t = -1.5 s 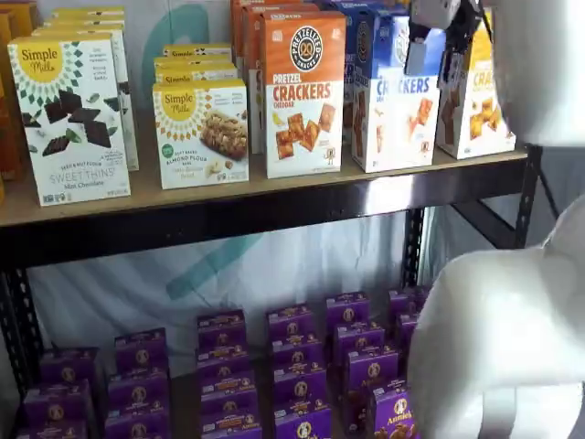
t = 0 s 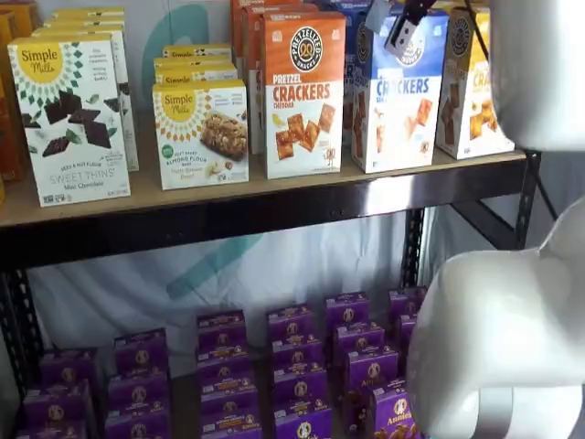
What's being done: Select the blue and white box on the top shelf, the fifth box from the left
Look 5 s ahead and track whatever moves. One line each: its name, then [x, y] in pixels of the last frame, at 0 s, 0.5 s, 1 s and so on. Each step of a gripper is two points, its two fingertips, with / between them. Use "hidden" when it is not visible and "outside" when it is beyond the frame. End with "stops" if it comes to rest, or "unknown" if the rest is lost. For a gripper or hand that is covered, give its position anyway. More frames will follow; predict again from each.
robot gripper: [373, 28]/[394, 52] outside outside [373, 3]/[386, 19] [381, 17]/[389, 31] [393, 34]/[400, 43] [400, 42]/[409, 49] [398, 47]/[409, 55] [397, 51]/[406, 59] stops

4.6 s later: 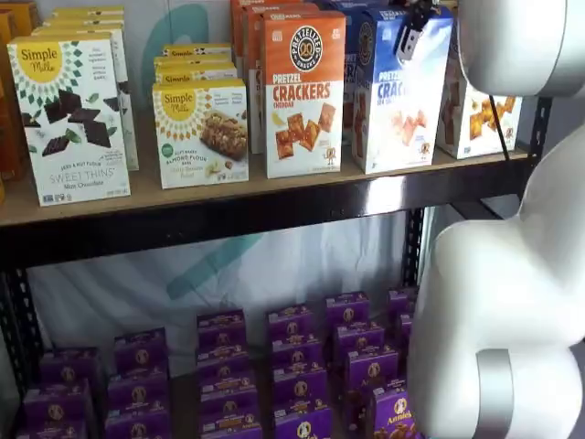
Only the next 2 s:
blue and white cracker box: [400, 91] [401, 91] [409, 92] [417, 94] [425, 96]
robot gripper: [397, 53]/[403, 59] [398, 55]/[404, 61] [407, 54]/[414, 60] [417, 52]/[423, 59] [426, 51]/[433, 58]

